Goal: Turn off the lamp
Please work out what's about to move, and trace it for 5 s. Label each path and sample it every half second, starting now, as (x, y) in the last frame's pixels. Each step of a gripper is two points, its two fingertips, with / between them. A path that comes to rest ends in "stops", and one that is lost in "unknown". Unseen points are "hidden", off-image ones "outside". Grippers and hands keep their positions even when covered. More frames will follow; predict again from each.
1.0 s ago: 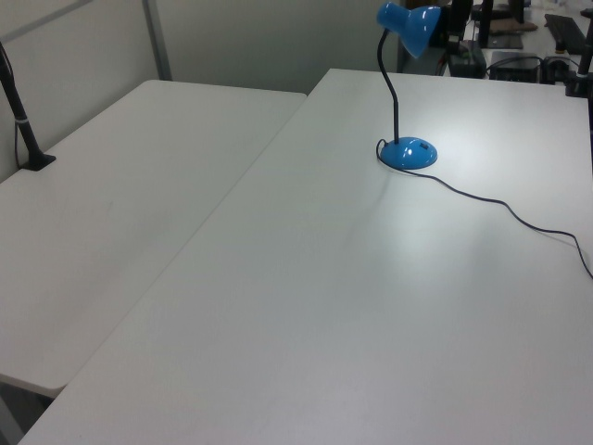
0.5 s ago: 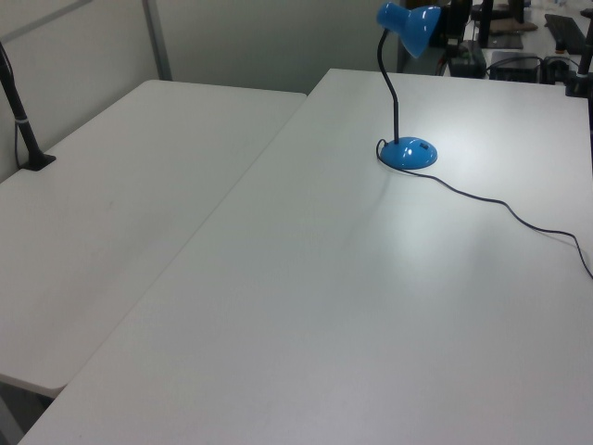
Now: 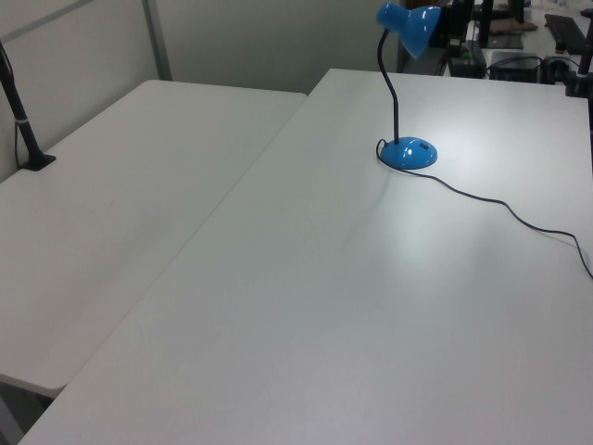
gripper: (459, 42)/(453, 57) (476, 62)/(481, 80) (477, 95)/(477, 109) (452, 120)/(452, 120) (439, 130)/(439, 130) (435, 145)/(435, 145) (430, 140)/(430, 140) (429, 142)/(428, 142) (429, 146)/(429, 147) (438, 156)/(438, 157) (484, 114)/(484, 116)

